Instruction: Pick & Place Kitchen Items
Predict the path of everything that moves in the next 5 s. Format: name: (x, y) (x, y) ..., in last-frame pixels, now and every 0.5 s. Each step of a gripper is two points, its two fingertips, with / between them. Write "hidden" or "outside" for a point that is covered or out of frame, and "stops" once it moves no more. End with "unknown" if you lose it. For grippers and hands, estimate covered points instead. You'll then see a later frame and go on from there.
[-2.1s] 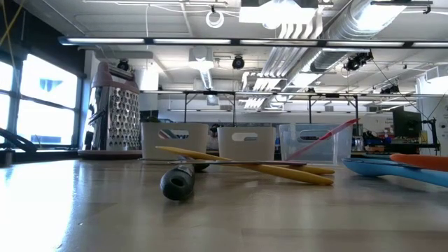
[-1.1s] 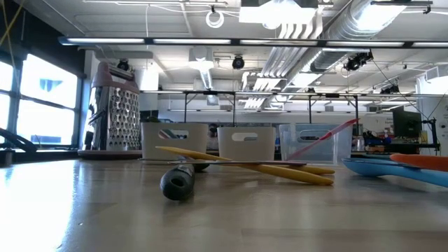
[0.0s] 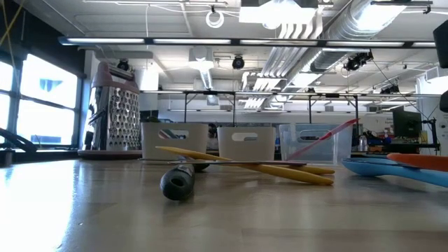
orange plastic knife: (432, 162) (434, 112) hidden (392, 6) (383, 33) (363, 69) (342, 88) (338, 99) (332, 110) (322, 112) (319, 110)
robot's left gripper: outside outside outside outside outside outside (209, 23)/(209, 22) (204, 35)/(204, 34) (201, 41)/(202, 40) stops
robot's right gripper: outside outside outside outside (363, 36)/(364, 39) (358, 86)/(359, 88) (338, 95)/(339, 96) (338, 107)/(339, 107) (329, 118)/(330, 119) (316, 119)/(318, 120) (312, 117)/(314, 118)

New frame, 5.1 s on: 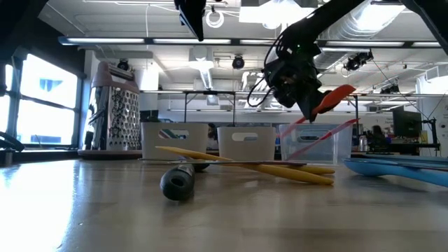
orange plastic knife: (318, 110) (318, 109) (321, 118) (324, 127) (327, 137) stops
robot's left gripper: (201, 41)/(202, 40) (202, 40)/(202, 39) (202, 40)/(202, 39) (202, 40)/(202, 39) (202, 39)/(202, 38) (205, 29)/(206, 27) outside outside outside outside outside
robot's right gripper: (312, 117)/(315, 118) (313, 116)/(315, 118) (323, 120)/(327, 121) (322, 116)/(328, 119) (317, 65)/(321, 71) (338, 10)/(337, 19) outside outside outside/(351, 10) outside/(340, 9) outside/(339, 8)

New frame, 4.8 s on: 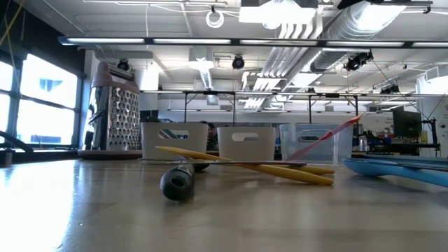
robot's right gripper: outside/(338, 6) outside/(340, 10) outside/(340, 11) outside outside outside outside/(385, 39) outside/(412, 89) outside/(418, 126) outside/(407, 135) outside/(414, 155)

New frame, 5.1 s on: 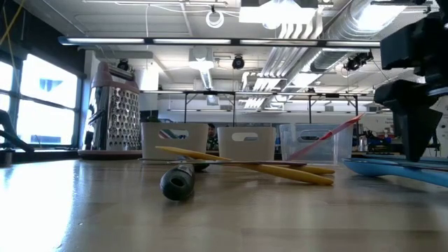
metal table knife: (407, 165) (407, 165) (407, 165) (407, 165) (406, 165) (403, 165) (412, 164) (402, 99) (379, 25) (375, 23) (374, 23)
robot's right gripper: outside/(417, 161) outside/(428, 187) outside/(434, 189) outside/(432, 189) outside outside outside outside/(443, 119) (376, 35)/(372, 36) (371, 32)/(367, 33) (371, 32)/(367, 33)

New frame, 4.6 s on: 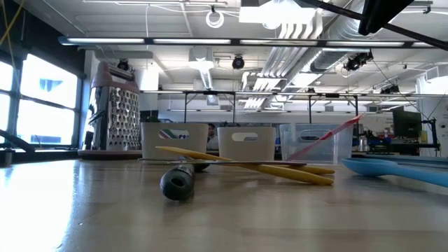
metal table knife: (374, 22) (373, 23) (369, 24) (357, 26) (351, 28) (349, 28) (347, 30) (345, 30) (346, 32) (360, 40) (350, 60)
robot's left gripper: outside outside outside outside (296, 6)/outside (293, 21)/outside (295, 53)/(306, 21) (301, 49)/(307, 32) (305, 49)/(308, 43) (307, 52)/(307, 52) (310, 52)/(310, 52)
robot's right gripper: (371, 32)/(367, 33) (371, 32)/(367, 33) (363, 35)/(359, 36) (355, 39)/(352, 40) (351, 41)/(348, 41) (351, 41)/(347, 41) (349, 40)/(345, 41) (348, 41)/(343, 41) (347, 41)/(343, 42) (350, 41)/(345, 42) (355, 44)/(349, 45)

